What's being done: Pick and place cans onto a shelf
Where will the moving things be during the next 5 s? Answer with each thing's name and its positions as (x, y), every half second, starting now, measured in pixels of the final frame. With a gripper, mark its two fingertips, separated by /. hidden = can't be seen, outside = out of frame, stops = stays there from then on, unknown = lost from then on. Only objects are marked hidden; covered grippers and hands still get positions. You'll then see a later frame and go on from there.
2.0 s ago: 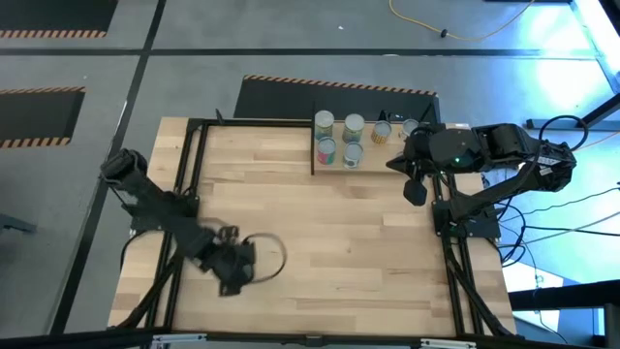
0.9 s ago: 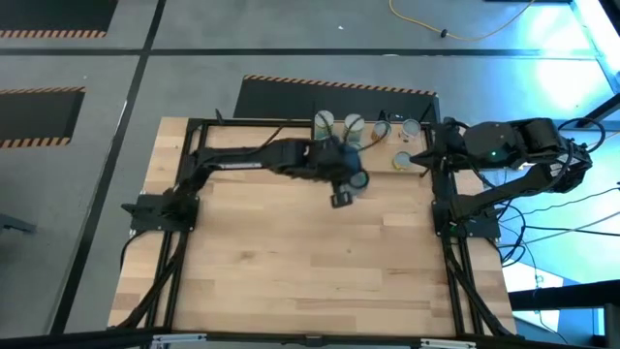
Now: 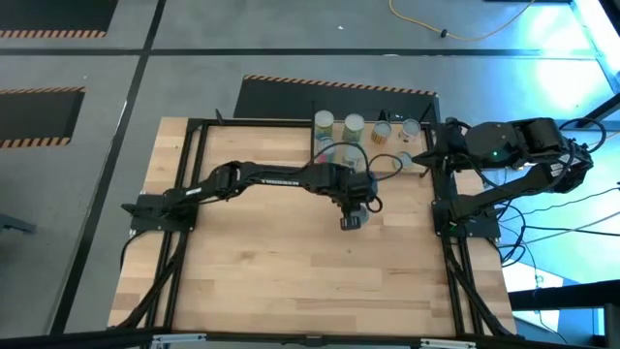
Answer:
short teal can: (358, 215) (354, 223) (354, 223) (355, 223) (352, 227) (353, 227) (353, 227) (353, 227) hidden hidden hidden
robot's left gripper: (358, 205)/(358, 205) (354, 213)/(354, 213) (355, 212)/(356, 213) (356, 212)/(356, 212) (350, 217)/(350, 218) (362, 211)/(362, 214) (347, 205)/(347, 208) (319, 195)/(319, 199) (299, 198)/(299, 202) (294, 198)/(294, 202) (294, 198)/(294, 202)
robot's right gripper: (412, 161)/(412, 161) (412, 161)/(412, 161) (412, 161)/(412, 161) (412, 161)/(412, 161) (412, 161)/(412, 161) (412, 162)/(412, 162) (412, 189)/(411, 188) (379, 208)/(378, 205) (358, 234)/(357, 228) (352, 240)/(352, 235) (349, 238)/(348, 233)

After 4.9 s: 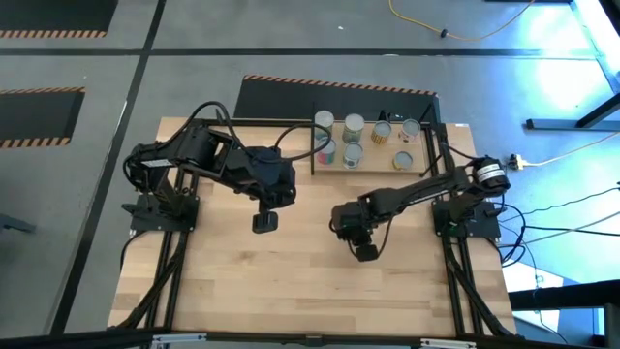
robot's right gripper: (353, 244)/(351, 239) (351, 226)/(351, 221) (356, 230)/(356, 225) (353, 226)/(353, 225) (361, 221)/(361, 221) (368, 201)/(368, 201) (379, 168)/(379, 168) stops

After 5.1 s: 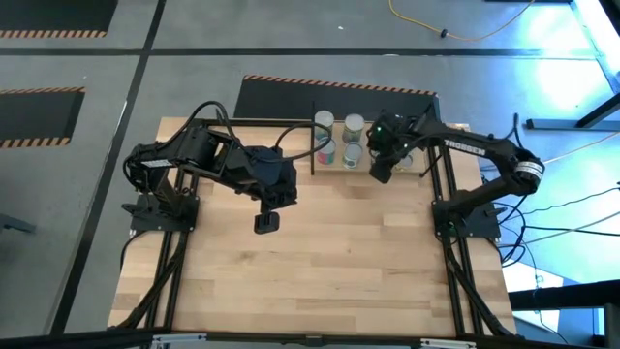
robot's left gripper: (296, 198)/(296, 202) (295, 201)/(295, 202) (260, 178)/(260, 178) (194, 159)/(194, 159) (192, 160)/(192, 160) (210, 185)/(210, 185) (212, 194)/(212, 194) (216, 200)/(216, 200) (230, 204)/(230, 204) (239, 205)/(239, 205) (239, 209)/(239, 209)
robot's right gripper: (376, 167)/(377, 165) (377, 150)/(377, 149) (419, 143)/(419, 143) (463, 145)/(464, 145) (437, 156)/(437, 156) (417, 173)/(417, 173) (403, 184)/(403, 184) (391, 190)/(391, 190) (384, 191)/(384, 190) stops

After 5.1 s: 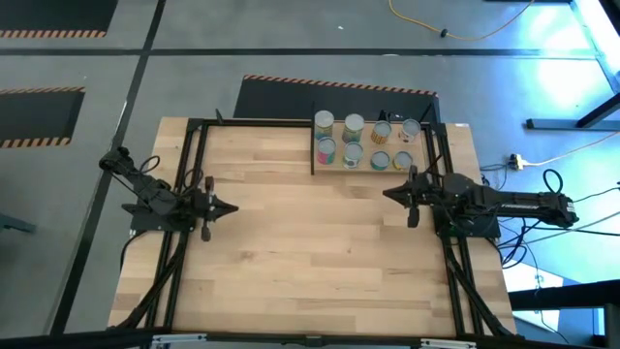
robot's right gripper: (383, 192)/(383, 192) (383, 200)/(383, 200) (382, 204)/(382, 204) (382, 204)/(381, 203) (382, 205)/(382, 204) (388, 201)/(387, 200) stops

